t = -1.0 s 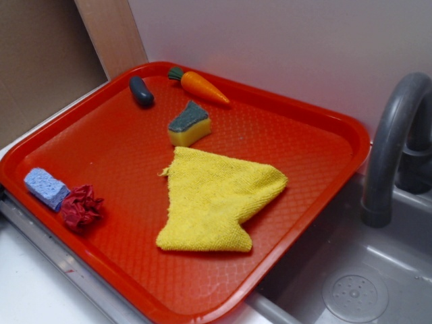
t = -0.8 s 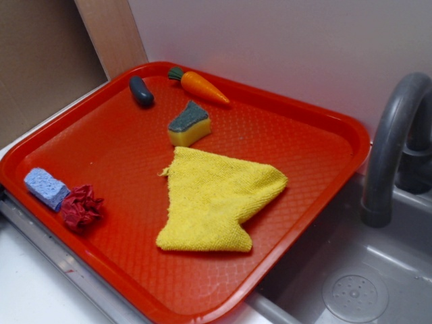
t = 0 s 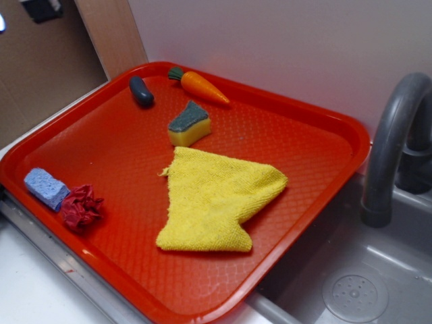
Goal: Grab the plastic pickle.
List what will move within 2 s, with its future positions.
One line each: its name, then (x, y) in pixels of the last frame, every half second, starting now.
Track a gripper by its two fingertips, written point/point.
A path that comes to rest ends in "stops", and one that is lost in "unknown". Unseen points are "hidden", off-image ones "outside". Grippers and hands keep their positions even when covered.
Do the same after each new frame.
dark green plastic pickle: (141, 91) (141, 91) (141, 91) (131, 82) (121, 73)
robot's right gripper: outside/(46, 14) (64, 55)/(107, 37) (102, 85)/(141, 71) (128, 99)/(166, 87) (129, 93)/(154, 88)

